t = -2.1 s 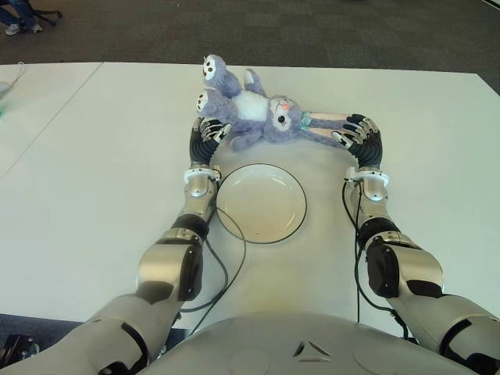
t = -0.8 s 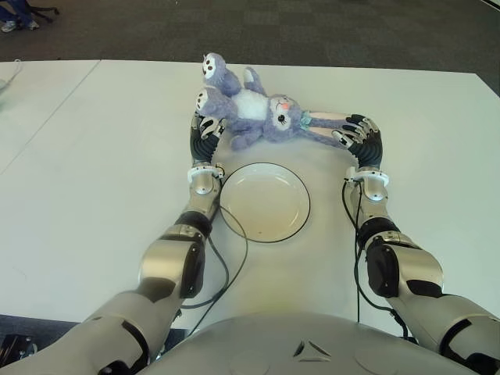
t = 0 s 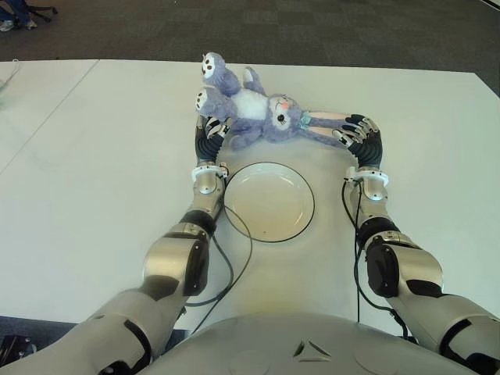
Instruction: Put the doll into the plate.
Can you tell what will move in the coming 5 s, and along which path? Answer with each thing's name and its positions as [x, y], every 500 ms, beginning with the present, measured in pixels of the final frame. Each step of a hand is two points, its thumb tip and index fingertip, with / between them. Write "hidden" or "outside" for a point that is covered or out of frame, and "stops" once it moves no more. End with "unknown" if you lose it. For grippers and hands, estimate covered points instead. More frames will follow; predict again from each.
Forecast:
purple plush rabbit doll: [259, 109] [264, 107] [269, 104] stops
left robot hand: [230, 122]/[218, 120] [238, 122]/[225, 118] [247, 122]/[233, 116] [247, 120]/[232, 112] [245, 114]/[229, 106] [241, 112]/[226, 105] [238, 110]/[222, 104] [235, 109]/[219, 103] [237, 101]/[220, 96] [239, 93]/[221, 89] [246, 91]/[227, 86]

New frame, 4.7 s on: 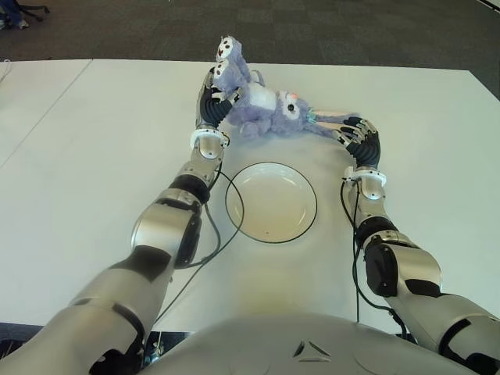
purple plush rabbit doll: [266, 101] [269, 102] [280, 105] [290, 108] [290, 107] [286, 106] [283, 106] [280, 105] [287, 93] [293, 80] [301, 66]
left robot hand: [240, 90]/[222, 86] [250, 91]/[230, 86] [258, 100]/[241, 92] [262, 105]/[249, 96] [259, 99]/[248, 90] [254, 93]/[245, 85] [251, 92]/[241, 84] [248, 91]/[237, 83] [258, 77]/[248, 66] [268, 63]/[258, 48] [278, 45]/[267, 27]

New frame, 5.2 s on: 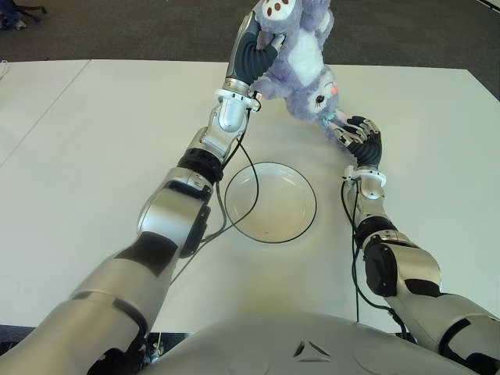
purple plush rabbit doll: [305, 59] [312, 44] [295, 59] [285, 66] [283, 67] [285, 57] [287, 47] [291, 38] [294, 29] [297, 20] [294, 26]
left robot hand: [282, 37]/[271, 17] [299, 6]/[284, 0] [288, 0]/[273, 0] [275, 14]/[260, 0] [270, 16]/[255, 0] [274, 8]/[257, 0] [277, 0]/[260, 0] [281, 0]/[264, 0] [285, 0]/[267, 0] [289, 0]/[271, 0] [285, 0]/[267, 0]
right robot hand: [335, 130]/[344, 127] [334, 131]/[344, 128] [334, 129]/[345, 123] [346, 124]/[356, 121] [349, 123]/[357, 121] [344, 125]/[356, 121] [338, 127]/[355, 122] [337, 127]/[355, 122] stops

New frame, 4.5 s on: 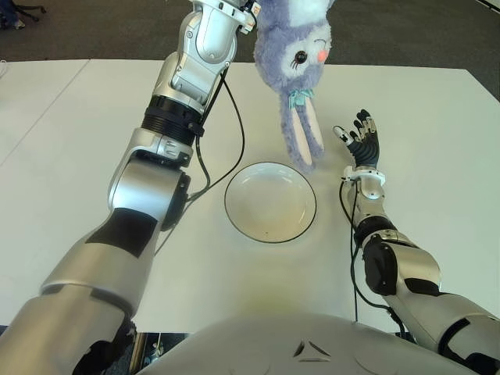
purple plush rabbit doll: [297, 20] [294, 26] [290, 33] [288, 36] [287, 37] [287, 37] [287, 42] [286, 54] [285, 66] [287, 127] [296, 155]
white plate with dark rim: [271, 202] [271, 202] [271, 202] [271, 202] [271, 202] [271, 202] [271, 202] [271, 202] [270, 202] [273, 208] [285, 254]
left robot hand: [289, 0]/[271, 0] [285, 0]/[267, 0] [281, 0]/[263, 0] [279, 0]/[260, 0] [279, 0]/[260, 0] [279, 0]/[260, 0] [279, 0]/[260, 0] [278, 0]/[261, 0] [277, 0]/[261, 0] [283, 81]/[269, 56] [293, 104]/[279, 78]

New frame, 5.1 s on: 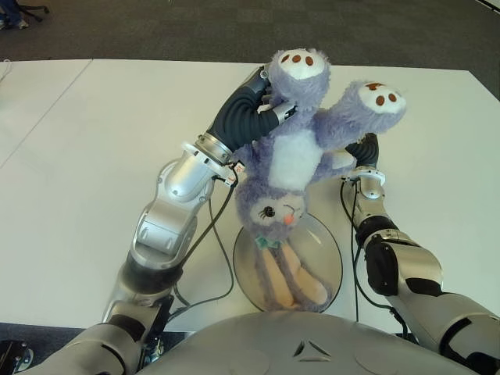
purple plush rabbit doll: [298, 160] [298, 161] [297, 161] [296, 161] [295, 161] [297, 168] [300, 176] [297, 173] [294, 170] stops
left robot hand: [295, 109]/[281, 83] [295, 110]/[280, 84] [295, 111]/[280, 85] [294, 111]/[279, 85] [293, 111]/[279, 85] [302, 118]/[290, 86] [311, 125]/[300, 87] [309, 128]/[298, 85] [307, 133]/[294, 87] [305, 132]/[295, 88] [303, 131]/[298, 89]

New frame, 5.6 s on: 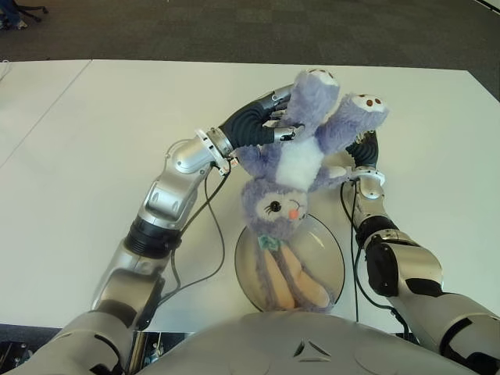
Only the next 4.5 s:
purple plush rabbit doll: [298, 167] [295, 163] [290, 146] [278, 111] [267, 93] [253, 83] [243, 74] [259, 76] [302, 87] [322, 138]
left robot hand: [302, 129]/[301, 91] [292, 120]/[294, 91] [285, 97]/[282, 69] [262, 53]/[250, 26] [245, 27]/[223, 10] [219, 14]/[194, 7] [201, 3]/[174, 2] [234, 0]/[209, 0] [315, 7]/[305, 0] [356, 53]/[378, 41]

